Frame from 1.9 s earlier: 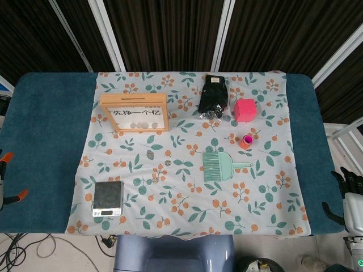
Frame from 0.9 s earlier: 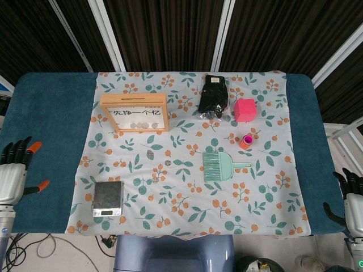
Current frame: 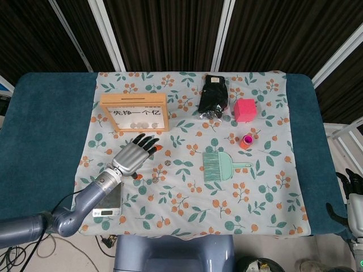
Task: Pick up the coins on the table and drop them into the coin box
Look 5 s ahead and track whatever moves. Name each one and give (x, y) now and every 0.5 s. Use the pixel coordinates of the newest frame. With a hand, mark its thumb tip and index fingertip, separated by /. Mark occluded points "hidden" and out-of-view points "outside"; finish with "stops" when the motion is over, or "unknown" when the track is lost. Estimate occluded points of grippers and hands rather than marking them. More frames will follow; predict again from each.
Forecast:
left robot hand: (141, 176)/(161, 147) (150, 181)/(171, 156) (153, 181)/(174, 156) (154, 181)/(173, 158) stops

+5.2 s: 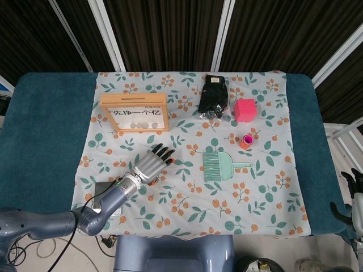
silver coin: (155, 180) (155, 180) (155, 180) (155, 180) (155, 180) (155, 180) (155, 180) (155, 180) (155, 180) (155, 177) (155, 173)
left robot hand: (155, 182)/(173, 160) (155, 182)/(173, 161) (156, 182)/(172, 162) (156, 182)/(170, 163) (156, 181)/(168, 165) (155, 181)/(165, 168) (155, 181)/(160, 173) (155, 181)/(158, 176) (154, 181)/(157, 177) (154, 178)/(156, 175) (154, 174)/(155, 171)

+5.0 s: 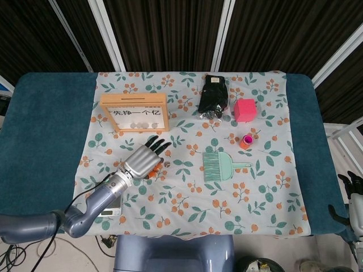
silver coin: (155, 173) (147, 144) (144, 117) (134, 100) (132, 98) (134, 100) (134, 96) (133, 97) (130, 98) (133, 96) (135, 114)
left robot hand: (154, 174)/(155, 171) (146, 145)/(146, 142) (144, 118)/(143, 115) (135, 101)/(132, 98) (133, 100)/(131, 96) (134, 102)/(133, 99) (134, 98)/(133, 94) (133, 99)/(132, 96) (130, 100)/(130, 96) (131, 96)/(133, 93) (132, 95)/(134, 94)
right robot hand: (330, 205)/(338, 175) (331, 205)/(340, 175) (334, 204)/(346, 174) (337, 204)/(350, 175) (338, 204)/(351, 175) (339, 205)/(352, 176) (339, 205)/(352, 176) (340, 205)/(353, 177) stops

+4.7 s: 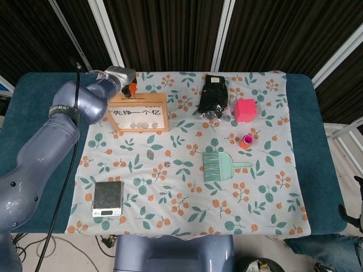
silver coin: (133, 97) (136, 125) stops
left robot hand: (131, 95)/(133, 94) (133, 95)/(135, 94) (142, 83)/(147, 74) (134, 129)/(144, 106) (150, 159)/(167, 136) (160, 170)/(179, 151) (163, 170)/(181, 152) (166, 167)/(183, 152) (168, 166)/(183, 153) (168, 166)/(181, 152) (168, 166)/(181, 151)

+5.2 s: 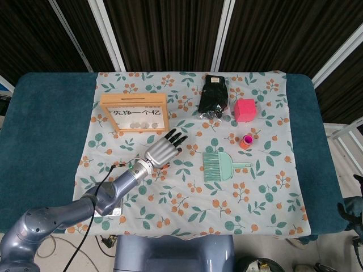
left robot hand: (168, 166)/(181, 151) (168, 166)/(181, 151) (168, 166)/(181, 151) (167, 166)/(180, 151) (167, 166)/(181, 151) (167, 166)/(179, 151) (166, 164)/(177, 152) (167, 163)/(178, 154) (168, 162)/(178, 155) (169, 162)/(177, 157) (170, 162)/(175, 159)

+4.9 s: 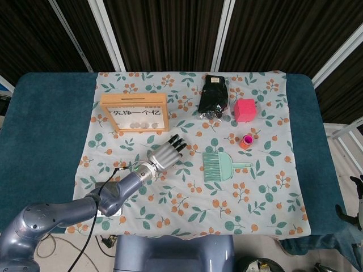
left robot hand: (170, 162)/(176, 159) (170, 163)/(173, 160) (170, 160)/(173, 157) (169, 153)/(171, 150) (168, 136)/(169, 133) (165, 115)/(164, 111) (154, 101)/(151, 98) (138, 101)/(136, 98) (132, 101)/(129, 98) (127, 102)/(125, 98) (128, 103)/(125, 99)

